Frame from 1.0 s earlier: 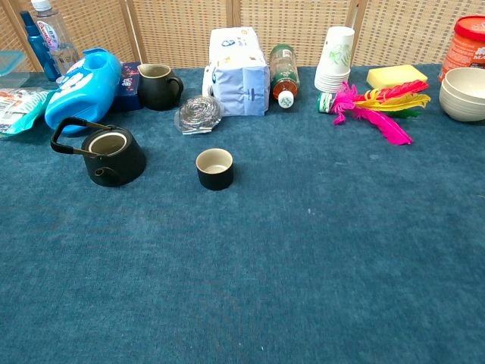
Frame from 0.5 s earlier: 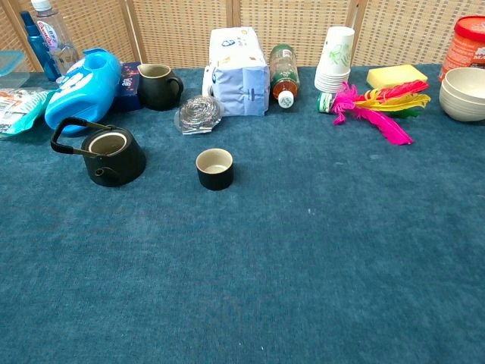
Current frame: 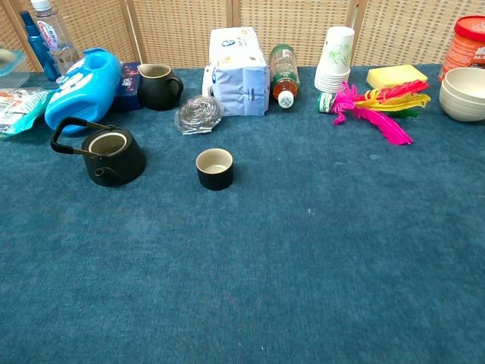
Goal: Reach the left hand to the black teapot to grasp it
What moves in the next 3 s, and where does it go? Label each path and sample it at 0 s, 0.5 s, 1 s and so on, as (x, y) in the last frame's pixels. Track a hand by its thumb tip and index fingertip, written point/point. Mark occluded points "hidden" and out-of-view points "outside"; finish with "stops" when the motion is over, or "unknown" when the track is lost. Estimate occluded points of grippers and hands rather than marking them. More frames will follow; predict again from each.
black teapot: (110, 155) (110, 155) (114, 153) (112, 153) (101, 160) (110, 144) (135, 133)
left robot hand: (0, 129)/(14, 57) (53, 158)/(110, 89) (82, 143)/(133, 88) (92, 132)/(132, 96) (96, 134)/(108, 126) (112, 107)/(118, 108) (139, 88)/(142, 90)

